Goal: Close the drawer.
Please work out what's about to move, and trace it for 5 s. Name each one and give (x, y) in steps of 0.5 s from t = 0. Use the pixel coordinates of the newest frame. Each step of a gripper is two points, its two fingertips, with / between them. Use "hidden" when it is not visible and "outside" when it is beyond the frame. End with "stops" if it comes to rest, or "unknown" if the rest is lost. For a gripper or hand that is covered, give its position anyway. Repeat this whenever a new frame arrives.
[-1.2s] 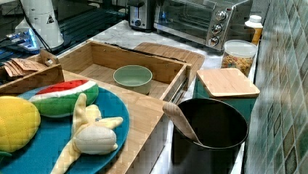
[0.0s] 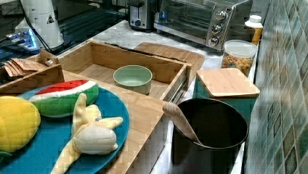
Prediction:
wooden drawer with black handle: (122, 75) (122, 75) (122, 75) (122, 75) (122, 75) (122, 75) (122, 75) (118, 79) (114, 83) (106, 90) (95, 100)
green bowl: (133, 80) (133, 80) (133, 80) (133, 80) (133, 80) (133, 80) (133, 80) (129, 84) (125, 87) hidden hidden
black robot gripper: (157, 11)/(160, 12) (161, 24)/(164, 25) (159, 33)/(163, 33) (158, 42)/(161, 42) (156, 47)/(159, 47) (153, 52)/(157, 52) (151, 56)/(154, 57) (148, 60)/(151, 61) (145, 64)/(148, 64) (137, 71)/(140, 72) (126, 81)/(130, 82)

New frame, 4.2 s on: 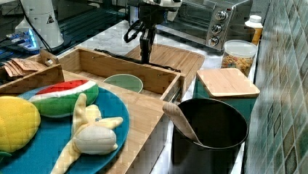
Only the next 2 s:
wooden drawer with black handle: (112, 84) (102, 94) (91, 104) (87, 108) (87, 108)
black robot gripper: (143, 65)/(147, 66) (132, 75)/(136, 76) (121, 85)/(126, 86) (117, 89)/(121, 90) (117, 89)/(122, 90)

